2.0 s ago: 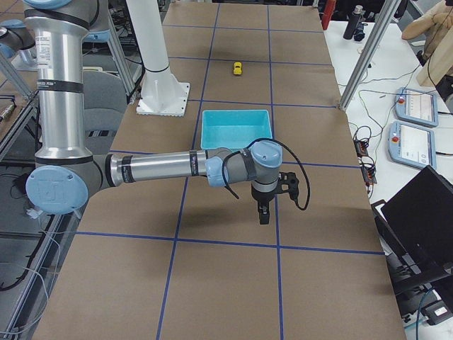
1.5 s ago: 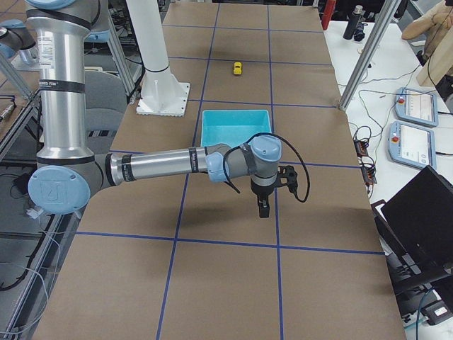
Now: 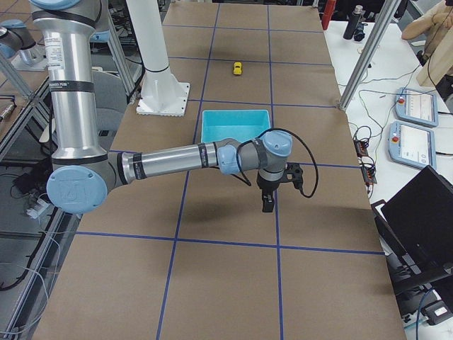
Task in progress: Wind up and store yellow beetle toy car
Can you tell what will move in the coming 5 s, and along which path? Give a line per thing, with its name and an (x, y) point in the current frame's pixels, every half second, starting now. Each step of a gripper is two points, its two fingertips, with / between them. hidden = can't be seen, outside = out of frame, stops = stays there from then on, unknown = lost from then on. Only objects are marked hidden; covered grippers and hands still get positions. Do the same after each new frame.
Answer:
robot's left gripper: outside/(257, 1) outside/(256, 1) outside/(256, 1) outside outside (256, 3)/(249, 9) (257, 26)/(244, 30) (247, 48)/(232, 49) (238, 63)/(224, 63) (239, 68)/(226, 68) (243, 68)/(229, 68)
robot's right gripper: (262, 190)/(265, 211) (269, 179)/(273, 199) stops

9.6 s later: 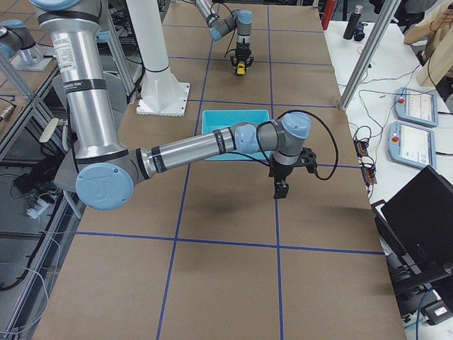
yellow beetle toy car: (241, 69) (241, 66) (241, 63) (241, 60) (241, 58) (241, 57) (241, 56) (241, 60) (242, 78) (242, 96) (243, 107)
robot's left gripper: (245, 73)/(237, 73) (245, 69)/(237, 69) (244, 67)/(237, 67) (244, 66)/(237, 65) (245, 64)/(237, 63) (245, 64)/(237, 63) (244, 61)/(237, 61) (244, 61)/(237, 60) (246, 59)/(234, 58) (247, 58)/(234, 57) (250, 52)/(237, 53)

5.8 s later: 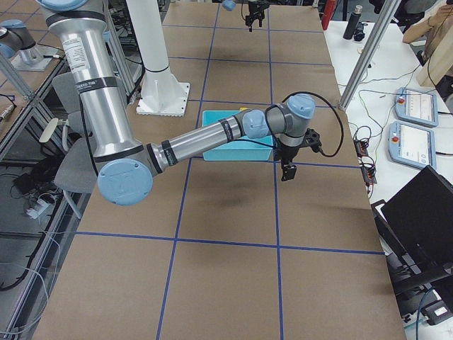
robot's left gripper: (261, 26)/(252, 30) (260, 4)/(256, 10) outside outside outside outside outside stops
robot's right gripper: (276, 160)/(284, 178) (270, 132)/(281, 147) (249, 107)/(263, 119) (242, 95)/(257, 103) (232, 94)/(248, 99) (228, 101)/(245, 102) (233, 109)/(250, 109) (234, 111)/(250, 111) (235, 114)/(251, 114) (239, 116)/(249, 116) (240, 107)/(248, 108)

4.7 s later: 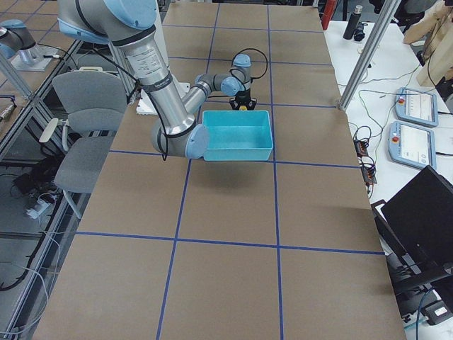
yellow beetle toy car: (243, 113) (245, 101) (246, 93) (246, 112) (246, 132) (244, 138) stops
robot's right gripper: (240, 115)/(248, 115) (240, 97)/(248, 98) (242, 93)/(251, 94) (243, 115)/(252, 116) (241, 133)/(250, 133) (239, 138)/(248, 138) (237, 137)/(247, 138) (238, 129)/(256, 131) (255, 139)/(275, 148) (253, 183)/(262, 204) (247, 206)/(246, 232)

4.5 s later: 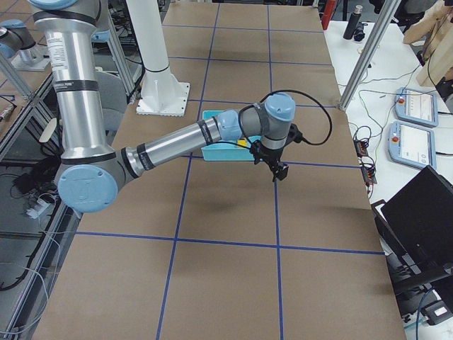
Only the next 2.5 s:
robot's right gripper: (254, 179)/(265, 200) (247, 205)/(246, 231) (248, 214)/(243, 239) (249, 218)/(244, 243) (249, 223)/(243, 248) (253, 220)/(248, 245)

